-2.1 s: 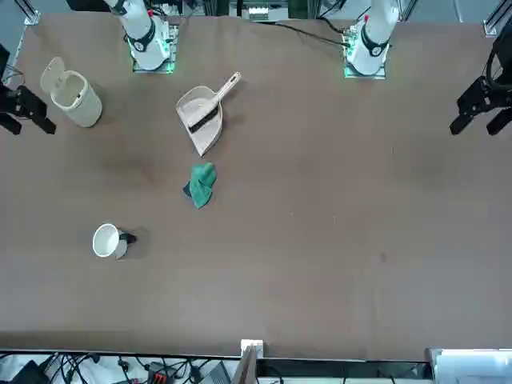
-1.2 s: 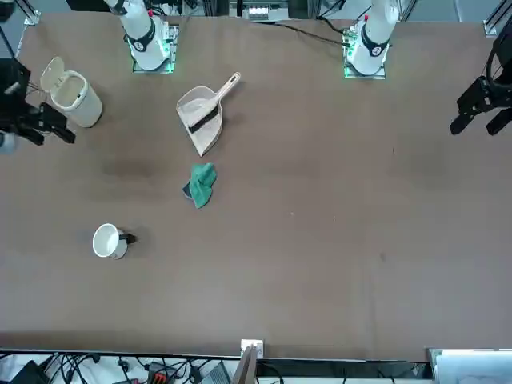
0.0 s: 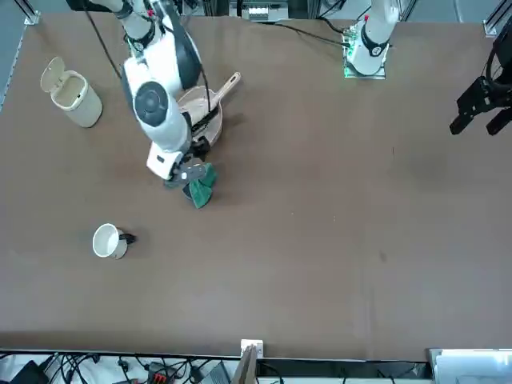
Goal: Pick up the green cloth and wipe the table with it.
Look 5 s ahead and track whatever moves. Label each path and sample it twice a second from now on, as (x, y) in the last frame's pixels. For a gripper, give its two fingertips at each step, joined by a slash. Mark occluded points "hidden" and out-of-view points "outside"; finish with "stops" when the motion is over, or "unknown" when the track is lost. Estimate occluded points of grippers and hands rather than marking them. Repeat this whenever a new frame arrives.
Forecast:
green cloth: (201, 184) (201, 184) (201, 184) (201, 184) (202, 185) (202, 186) (175, 176) (140, 174) (129, 171) (129, 173) (133, 174)
left gripper: (185, 157)/(206, 154) (192, 170)/(210, 165) (196, 177)/(213, 171) (200, 178)/(213, 174) (205, 177)/(210, 175) (203, 174)/(208, 173) (177, 162)/(182, 162) (141, 159)/(146, 159) (127, 160)/(132, 160) (128, 162)/(133, 162) (131, 164)/(136, 164)

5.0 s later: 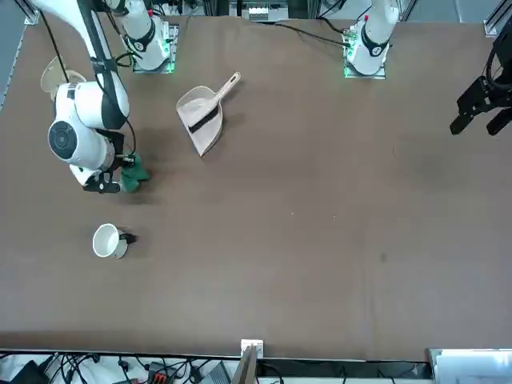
green cloth: (133, 174) (138, 176) (147, 179) (162, 181) (144, 177) (138, 174) (131, 172) (143, 173) (168, 172) (157, 174) (137, 173)
left gripper: (131, 164)/(136, 164) (139, 168)/(143, 168) (150, 170)/(155, 170) (166, 171)/(170, 172) (136, 171)/(141, 172) (133, 169)/(138, 170) (130, 168)/(134, 168) (151, 169)/(155, 170) (177, 171)/(182, 173) (158, 172)/(163, 174) (131, 171)/(136, 173)

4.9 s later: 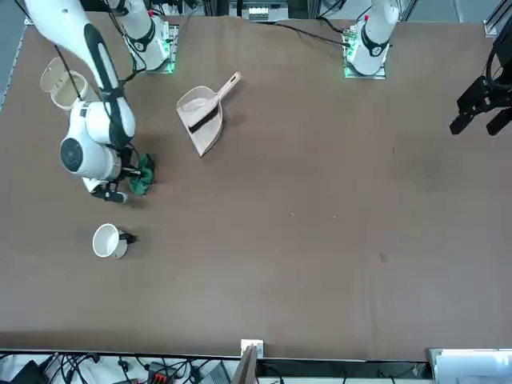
green cloth: (142, 174) (122, 171) (121, 171) (140, 176) (158, 181) (173, 184) (183, 191) (193, 192) (205, 191) (210, 192) (213, 193)
left gripper: (137, 172)/(142, 174) (114, 169)/(119, 170) (114, 169)/(119, 170) (136, 174)/(141, 176) (155, 178)/(160, 180) (172, 181)/(177, 183) (182, 183)/(187, 185) (196, 181)/(200, 182) (207, 180)/(214, 180) (207, 181)/(220, 182) (192, 185)/(211, 187)

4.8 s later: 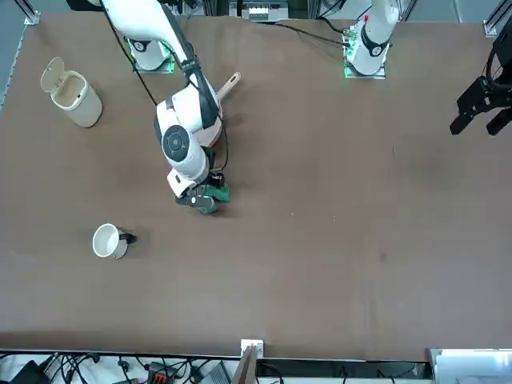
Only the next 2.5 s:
left gripper: (206, 182)/(223, 183) (177, 187)/(199, 191) (134, 190)/(161, 197) (73, 180)/(104, 183) (32, 158)/(66, 160) (25, 133)/(59, 134)

